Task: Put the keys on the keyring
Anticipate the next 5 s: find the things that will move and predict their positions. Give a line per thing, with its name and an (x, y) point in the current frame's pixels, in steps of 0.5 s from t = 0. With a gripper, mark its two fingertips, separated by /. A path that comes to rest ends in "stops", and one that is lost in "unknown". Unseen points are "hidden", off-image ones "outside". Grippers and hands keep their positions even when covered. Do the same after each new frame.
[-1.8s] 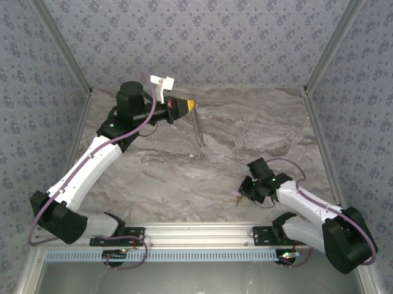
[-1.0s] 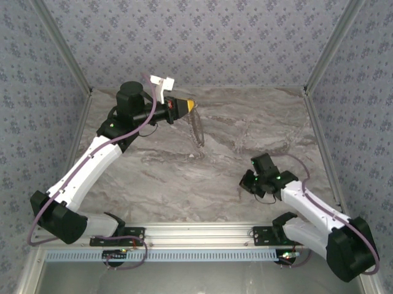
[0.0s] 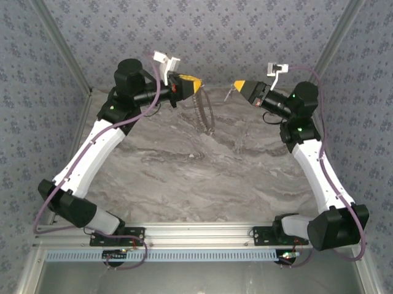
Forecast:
large metal keyring holder: (204, 109) (207, 113) (213, 111) (216, 118) (216, 116) (214, 114) (212, 115) (213, 115) (214, 114) (212, 113) (210, 111)
key with purple tag: (230, 92) (222, 89) (217, 93) (218, 96) (220, 96) (220, 97) (220, 100) (218, 98) (217, 96) (215, 95) (214, 93)
robot's left gripper: (200, 82)/(200, 82) (208, 85)/(208, 85) (210, 87)/(210, 87) (213, 90)/(213, 90) (215, 92)/(215, 92) (214, 91)/(214, 91) (214, 90)/(214, 90) (212, 86)/(212, 86) (213, 84)/(213, 84) (211, 79)/(211, 79) (211, 78)/(211, 78)
robot's right gripper: (236, 83)/(236, 83) (227, 77)/(227, 77) (221, 86)/(221, 86) (221, 85)/(221, 85) (220, 85)/(221, 85) (221, 86)/(221, 86) (224, 88)/(224, 88) (216, 91)/(216, 91) (233, 83)/(235, 84) (225, 74)/(225, 75) (217, 78)/(217, 79)

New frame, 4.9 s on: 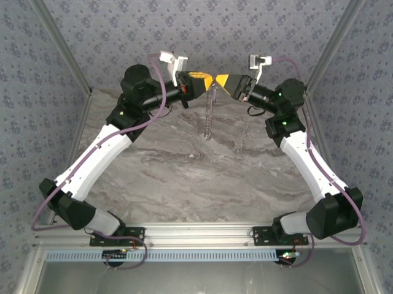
large metal keyring holder: (209, 111) (211, 110) (211, 110) (211, 115) (212, 122) (205, 128) (200, 133) (196, 133) (201, 133) (203, 125) (204, 116)
key with purple tag: (214, 93) (213, 94) (215, 95) (218, 102) (218, 112) (212, 119) (206, 121) (204, 120) (204, 119) (205, 112) (206, 104)
robot's left gripper: (211, 78)/(211, 78) (211, 78)/(211, 78) (210, 77)/(210, 77) (189, 76)/(198, 82) (178, 87)/(190, 93) (193, 103)/(196, 106) (198, 107)/(199, 109) (200, 108)/(200, 110) (201, 109)/(201, 109) (203, 100)/(203, 100) (203, 89)/(203, 89)
robot's right gripper: (217, 78)/(217, 79) (215, 79)/(215, 80) (214, 81)/(214, 81) (217, 89)/(217, 89) (217, 105)/(217, 105) (210, 109)/(210, 109) (204, 110)/(204, 110) (203, 107)/(203, 107) (202, 107)/(203, 107) (225, 90)/(227, 90) (226, 81)/(227, 82)

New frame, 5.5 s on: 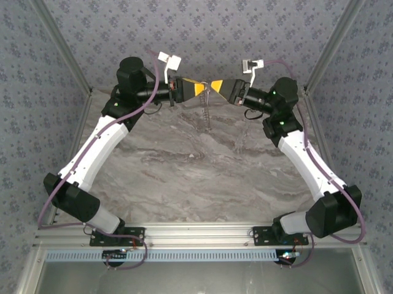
large metal keyring holder: (205, 107) (200, 107) (195, 107) (204, 102) (200, 100) (197, 98) (195, 97) (201, 98) (208, 101) (211, 106) (209, 114)
key with purple tag: (207, 96) (206, 95) (204, 95) (206, 91) (203, 86) (203, 85) (203, 84) (205, 86) (208, 90) (208, 95) (208, 102)
robot's left gripper: (203, 87)/(203, 87) (203, 85)/(203, 85) (202, 82)/(202, 82) (201, 76)/(201, 76) (199, 74)/(199, 74) (197, 69)/(197, 69) (197, 69)/(197, 69) (197, 69)/(197, 69) (194, 71)/(198, 72) (187, 79)/(192, 81) (195, 88)/(197, 89)
robot's right gripper: (212, 84)/(213, 85) (209, 86)/(209, 86) (206, 87)/(206, 87) (214, 88)/(214, 90) (216, 71)/(215, 72) (208, 69)/(208, 70) (201, 71)/(202, 72) (200, 70)/(201, 70) (204, 74)/(204, 74) (214, 90)/(214, 90) (209, 97)/(209, 97)

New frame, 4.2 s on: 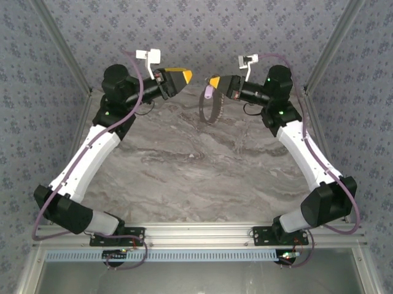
large metal keyring holder: (211, 102) (210, 110) (209, 118) (206, 123) (201, 123) (198, 122) (206, 119) (211, 113) (201, 109) (196, 109) (192, 109)
key with purple tag: (209, 91) (208, 98) (208, 104) (208, 108) (208, 109) (208, 109) (208, 106) (209, 101) (206, 98) (204, 98) (201, 97)
robot's left gripper: (186, 71)/(191, 73) (192, 82)/(194, 85) (199, 91)/(200, 93) (201, 93)/(202, 95) (202, 94)/(203, 95) (203, 97)/(204, 98) (205, 95)/(205, 95) (206, 88)/(206, 88) (206, 85)/(206, 85) stops
robot's right gripper: (211, 82)/(211, 82) (213, 93)/(213, 93) (208, 98)/(208, 98) (206, 98)/(207, 98) (206, 99)/(206, 99) (206, 98)/(206, 98) (208, 96)/(209, 96) (215, 92)/(215, 93) (207, 94)/(208, 94) stops

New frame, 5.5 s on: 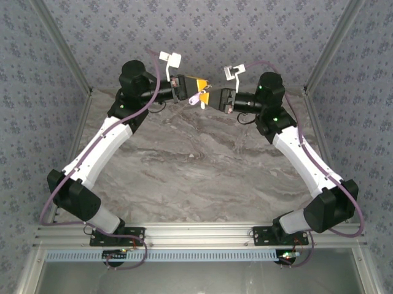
large metal keyring holder: (187, 105) (200, 111) (203, 110) (212, 106) (208, 110) (203, 111) (207, 115) (213, 122) (203, 132) stops
key with purple tag: (197, 99) (205, 96) (209, 93) (213, 94) (211, 93) (208, 95) (212, 100) (217, 107) (213, 117) stops
robot's left gripper: (206, 83)/(206, 83) (206, 81)/(206, 81) (208, 81)/(208, 81) (208, 81)/(208, 81) (208, 82)/(208, 82) (208, 82)/(208, 82) (201, 83)/(204, 86) (196, 87)/(197, 89) (203, 99)/(204, 100) (204, 104)/(205, 105) (208, 109)/(208, 109)
robot's right gripper: (200, 98)/(200, 98) (224, 93)/(225, 94) (217, 80)/(218, 81) (213, 79)/(214, 80) (211, 79)/(212, 80) (210, 82)/(210, 82) (216, 88)/(216, 88) (215, 100)/(216, 100) (210, 107)/(210, 107) stops

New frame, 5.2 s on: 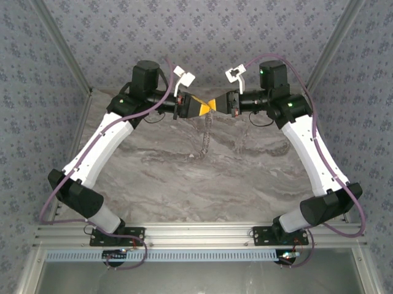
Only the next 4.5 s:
large metal keyring holder: (206, 133) (206, 129) (205, 125) (205, 124) (205, 124) stops
key with purple tag: (211, 119) (210, 116) (209, 113) (209, 112) (209, 112) (209, 111) (210, 111) (210, 112) (211, 112) (213, 110)
robot's left gripper: (209, 109)/(209, 109) (208, 106)/(208, 107) (197, 95)/(199, 98) (205, 101)/(206, 103) (205, 100)/(206, 103) (199, 95)/(202, 97) (205, 99)/(206, 100) (207, 100)/(207, 100) (208, 99)/(208, 100) (209, 98)/(209, 98)
robot's right gripper: (209, 104)/(209, 104) (209, 102)/(209, 102) (210, 101)/(210, 101) (208, 98)/(209, 98) (209, 100)/(210, 100) (210, 99)/(210, 99) stops

